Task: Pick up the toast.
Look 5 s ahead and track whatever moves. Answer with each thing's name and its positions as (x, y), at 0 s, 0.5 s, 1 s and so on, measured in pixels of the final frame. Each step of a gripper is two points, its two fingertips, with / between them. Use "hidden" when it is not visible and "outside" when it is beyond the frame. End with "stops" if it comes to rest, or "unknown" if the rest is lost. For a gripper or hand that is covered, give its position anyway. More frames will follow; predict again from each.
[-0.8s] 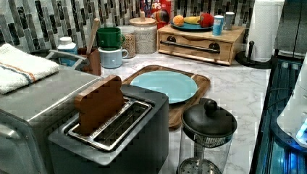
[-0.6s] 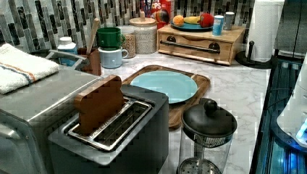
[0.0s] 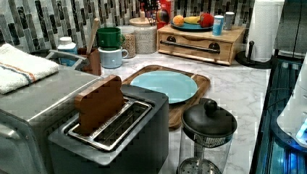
black gripper with blue fingers: (151, 25)/(154, 25) (151, 36)/(157, 36) (132, 43)/(151, 42) (115, 50)/(143, 49) (102, 61)/(129, 61) (90, 72)/(115, 74) (77, 83)/(100, 87) (82, 84)/(93, 85) (92, 84)/(97, 84) (102, 75)/(106, 75) (101, 52)/(105, 52)

